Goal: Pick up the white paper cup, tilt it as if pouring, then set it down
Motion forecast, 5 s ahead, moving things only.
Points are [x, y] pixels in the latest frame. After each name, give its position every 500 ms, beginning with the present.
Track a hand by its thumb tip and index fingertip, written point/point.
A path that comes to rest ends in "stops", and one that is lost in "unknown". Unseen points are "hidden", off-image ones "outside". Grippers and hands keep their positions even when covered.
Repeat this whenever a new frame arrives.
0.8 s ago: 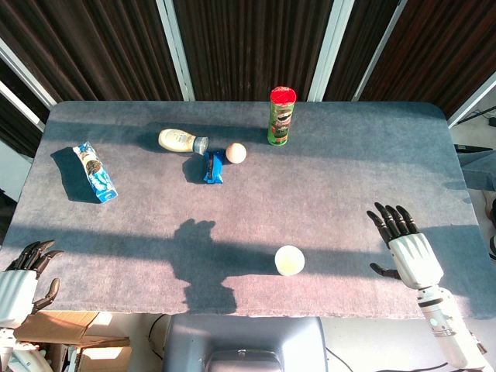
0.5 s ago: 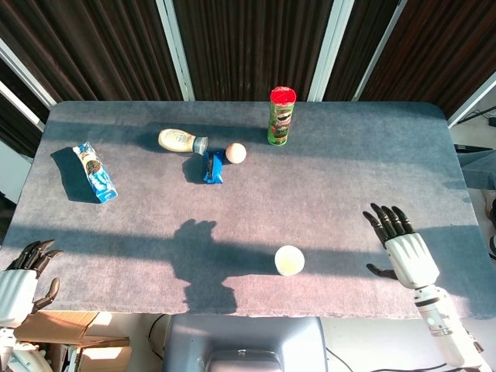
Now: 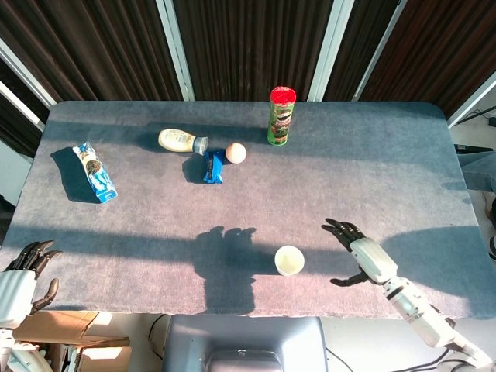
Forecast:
white paper cup: [289, 261] [288, 261] [289, 259] [298, 253] [307, 243] [313, 240] [314, 241] [316, 240] [315, 241] [313, 241] [311, 240]
right robot hand: [330, 281]/[322, 226] [306, 280]/[297, 236] [290, 277]/[279, 244] [303, 265]/[287, 241] [312, 252]/[297, 230] [318, 249]/[300, 224] [320, 251]/[299, 213] [325, 248]/[311, 216] [327, 246]/[316, 221] [324, 245]/[311, 222] [322, 244]/[308, 222]

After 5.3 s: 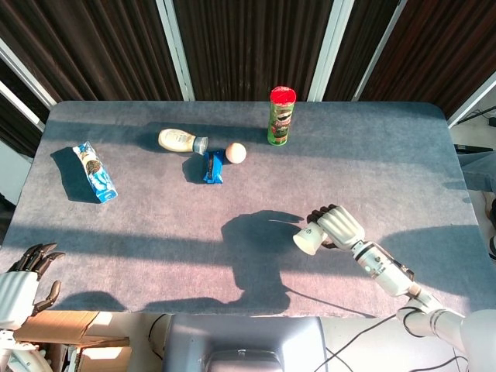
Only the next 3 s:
white paper cup: [311, 239] [312, 232] [297, 223] [304, 226] [307, 232] stops
right robot hand: [321, 243]/[308, 222] [321, 232]/[305, 218] [311, 216]/[298, 202] [315, 219]/[298, 198] [320, 228]/[297, 200] [315, 242]/[296, 206] [353, 244]/[346, 192]

